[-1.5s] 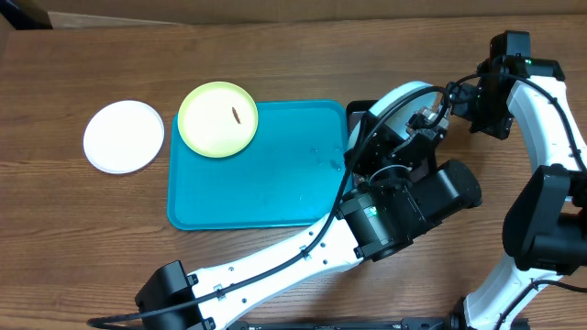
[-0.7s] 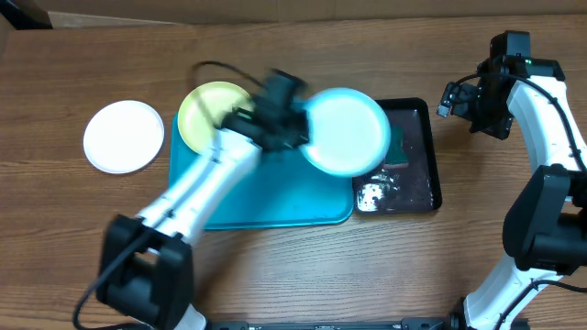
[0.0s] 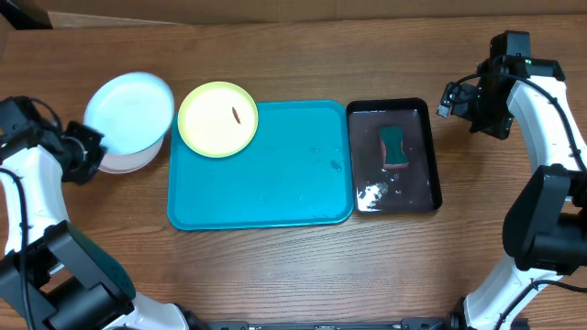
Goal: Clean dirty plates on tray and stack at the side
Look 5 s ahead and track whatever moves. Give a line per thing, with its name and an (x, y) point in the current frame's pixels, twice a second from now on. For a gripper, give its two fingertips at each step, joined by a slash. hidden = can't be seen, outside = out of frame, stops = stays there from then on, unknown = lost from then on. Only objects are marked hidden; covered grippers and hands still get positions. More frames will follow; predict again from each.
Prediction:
light blue plate: (129, 113) (127, 121) (125, 129) (124, 136) stops
yellow plate: (217, 119) (217, 119) (217, 119) (217, 120) (216, 122) (214, 124) (214, 124) (214, 124) (214, 124) (215, 126) (249, 146)
robot's left gripper: (105, 150)/(105, 149) (90, 162)/(91, 160) (114, 141)/(125, 120) (177, 124)/(192, 114) (179, 128)/(188, 122) (185, 138)/(191, 134) (182, 128)/(189, 124) (174, 137)/(182, 133) (178, 145)/(183, 141) (181, 148)/(182, 148) (212, 164)/(212, 164)

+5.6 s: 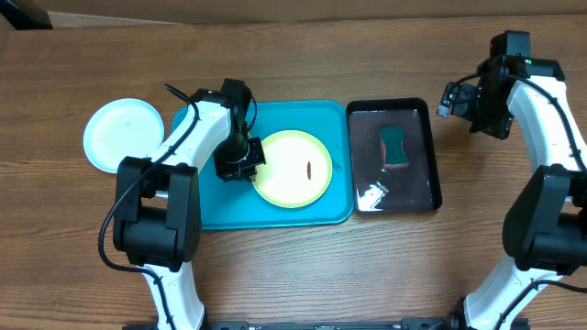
robot's right gripper: (441, 114)/(481, 129) (441, 114)/(482, 129) (440, 114)/(481, 129) (429, 108)/(466, 124) (389, 138)/(415, 142) (382, 147)/(409, 144) (389, 152)/(397, 151) (392, 160)/(393, 160) (370, 151)/(407, 148) (375, 152)/(401, 150) (374, 154)/(403, 152)

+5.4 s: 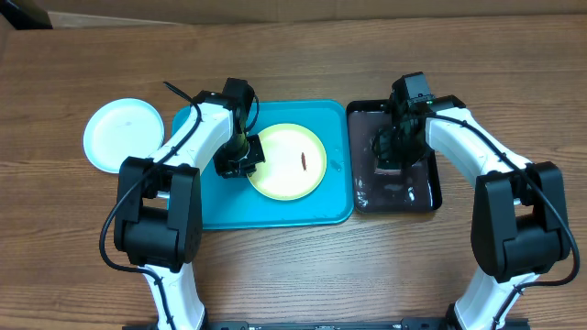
yellow plate: (287, 161) (287, 160) (290, 161) (297, 164) (305, 168) (302, 168) stops
green sponge: (389, 151) (388, 151) (395, 147) (398, 153) (400, 160) (393, 164) (386, 167) (364, 150) hidden hidden hidden
robot's left gripper: (248, 175)/(249, 174) (248, 171)/(250, 170) (252, 174)/(255, 173) (256, 175)/(256, 175) (263, 174)/(268, 173) (260, 180)/(260, 180) stops
robot's right gripper: (380, 155)/(398, 154) (389, 155)/(389, 155) (396, 145)/(396, 145) (398, 152)/(398, 152) (400, 159)/(400, 159) (396, 159)/(396, 159) (384, 162)/(384, 162) (378, 141)/(378, 140) (326, 145)/(326, 145) (329, 156)/(329, 156) (323, 163)/(323, 163)

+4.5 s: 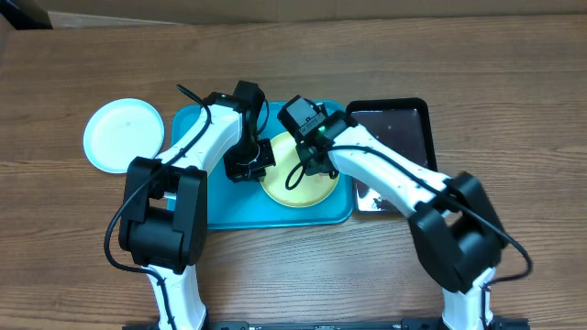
yellow plate: (299, 169) (299, 169) (298, 169) (298, 169) (298, 169) (298, 169) (299, 169) (290, 162) (291, 130) (337, 113) (361, 121)
green sponge: hidden hidden hidden (355, 140) (378, 145) (397, 148) stops
robot's left gripper: (261, 180)/(261, 180) (261, 180)/(261, 180) (259, 180)/(260, 180) (260, 180)/(260, 180) (257, 180)/(263, 178) (254, 179)/(266, 175) (259, 176)/(268, 173) (250, 170)/(250, 170) (250, 134)/(250, 134) (295, 111)/(295, 111) (323, 113)/(323, 113)
robot's right gripper: (329, 156)/(329, 156) (323, 163)/(323, 163) (297, 180)/(297, 180) (356, 141)/(356, 141) (393, 140)/(393, 140) (384, 127)/(416, 127) (432, 122)/(474, 133) stops

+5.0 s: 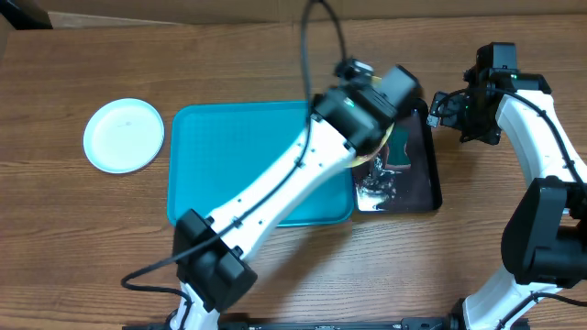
yellow plate: (361, 121) (383, 115) (384, 110) (387, 111) (381, 119) (337, 113) (235, 91) (129, 100) (120, 118) (120, 131) (124, 136)
robot's left gripper: (323, 113)/(323, 113) (353, 109)/(353, 109) (354, 105)/(354, 106) (356, 106)/(356, 106) (356, 116)/(356, 116) (307, 109)/(308, 109) (185, 102)/(185, 102) (81, 127)/(81, 127) (80, 144)/(80, 144) (86, 149)/(119, 118) (155, 118)/(189, 100)

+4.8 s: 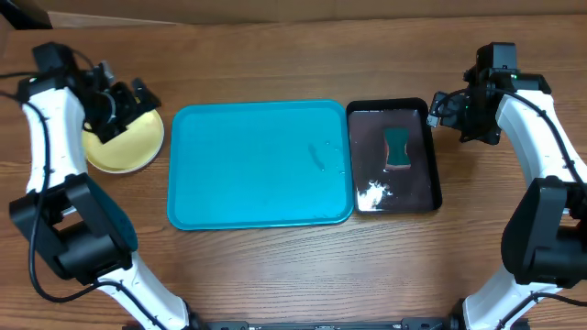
robot's left gripper: (133, 125)/(165, 102) (166, 116)/(202, 100) stops
robot's right gripper: (430, 121)/(472, 133) (430, 121)/(472, 133) (430, 121)/(472, 133) (430, 120)/(472, 132) (461, 85)/(519, 93) (516, 211)/outside (499, 201)/(567, 199) (457, 188)/(516, 172) (437, 183)/(489, 170) (430, 186)/(476, 184) (431, 186)/(478, 185)

